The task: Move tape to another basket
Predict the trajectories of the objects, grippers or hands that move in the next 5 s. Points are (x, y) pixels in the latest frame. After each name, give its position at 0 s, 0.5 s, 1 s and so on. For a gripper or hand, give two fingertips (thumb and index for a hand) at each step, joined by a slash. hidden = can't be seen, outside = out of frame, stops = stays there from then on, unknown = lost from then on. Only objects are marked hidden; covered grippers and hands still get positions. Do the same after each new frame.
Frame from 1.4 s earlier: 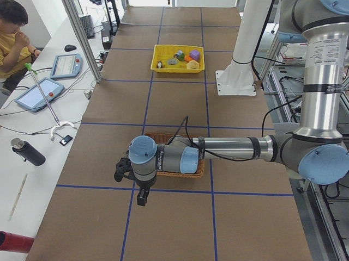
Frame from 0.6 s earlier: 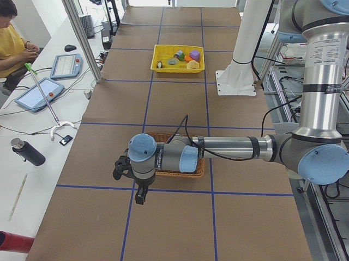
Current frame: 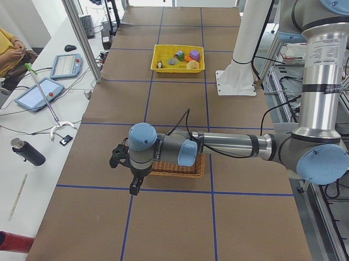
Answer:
yellow tape roll: (172, 63) (172, 63) (172, 63) (172, 63) (172, 63) (172, 63) (171, 62) (169, 60) (166, 59) (158, 62) (149, 65)
hand on the left: (20, 49)/(23, 51) (15, 47)/(18, 49) (10, 45)/(13, 48) (6, 44)/(9, 46) (4, 43)/(7, 45) stops
hand on the right: (21, 45)/(24, 49) (17, 44)/(20, 48) (13, 42)/(16, 47) (9, 42)/(13, 47) (7, 42)/(9, 48) (7, 42)/(9, 48) stops
robot's left gripper: (136, 191)/(144, 172) (122, 178)/(135, 162) (118, 177)/(132, 162) (119, 182)/(132, 166) (120, 185)/(133, 168) (122, 188)/(134, 171) (122, 189)/(134, 172) (121, 189)/(134, 172) (121, 188)/(134, 172) (121, 184)/(134, 168) (119, 177)/(132, 162)
robot's right gripper: (165, 4)/outside (162, 4)/outside (160, 16)/(156, 12) (163, 38)/(158, 33) (168, 57)/(164, 51) (172, 63)/(169, 58) (172, 64)/(169, 59) (171, 62)/(170, 61) (165, 56)/(164, 55) (159, 55)/(159, 54) (149, 63)/(149, 62)

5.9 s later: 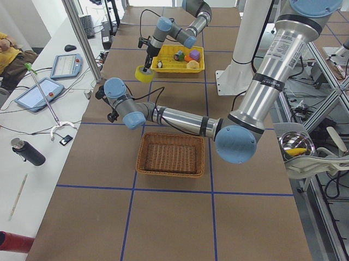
yellow tape roll: (144, 74) (145, 77) (145, 79) (146, 79) (146, 79) (146, 79) (146, 80) (146, 81) (145, 82) (143, 87) (145, 98)
hand on the right: (5, 43)/(7, 49) (5, 43)/(7, 49) (5, 43)/(8, 48) (6, 43)/(10, 48) (7, 43)/(12, 47) stops
robot's left gripper: (115, 120)/(126, 108) (123, 98)/(134, 86) (130, 85)/(140, 74) (134, 82)/(144, 70) (136, 82)/(146, 71) (139, 81)/(145, 73) (139, 81)/(145, 74) (139, 82)/(145, 75) (139, 82)/(145, 76) (137, 86)/(143, 79) (136, 96)/(140, 87)
robot's right gripper: (145, 72)/(145, 70) (146, 76)/(146, 74) (148, 78)/(148, 76) (148, 78)/(148, 77) (148, 78)/(147, 76) (148, 78)/(147, 76) (151, 77)/(150, 74) (156, 73)/(154, 69) (156, 66)/(154, 62) (146, 55)/(145, 50) (139, 39)/(139, 33)

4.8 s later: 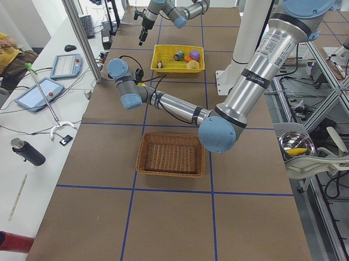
yellow tape roll: (142, 90) (149, 106) (157, 122) (162, 136) (162, 144) (164, 144) (166, 142) stops
robot's left gripper: (136, 90)/(141, 82) (140, 107)/(142, 97) (151, 129)/(152, 118) (161, 143)/(162, 132) (161, 150)/(162, 140) (160, 153)/(162, 142) (157, 152)/(161, 137) (142, 147)/(148, 133) (126, 149)/(136, 133) (110, 164)/(123, 150) (97, 186)/(113, 172)
robot's right gripper: (141, 47)/(141, 41) (139, 30)/(138, 25) (143, 13)/(141, 7) (155, 2)/outside (161, 0)/outside (162, 0)/outside stops

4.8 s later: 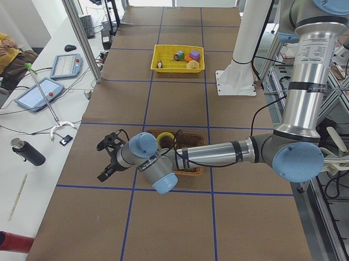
robot's left gripper: (101, 176)/(116, 163) (95, 195)/(111, 181) (110, 204)/(122, 186) (129, 206)/(137, 186) (131, 205)/(138, 185) (129, 200)/(136, 181) (129, 199)/(136, 179) (130, 200)/(137, 181) stops
robot's right gripper: (163, 0)/outside (164, 0)/outside (165, 1)/outside (166, 1)/outside (168, 2)/outside (170, 2)/outside stops

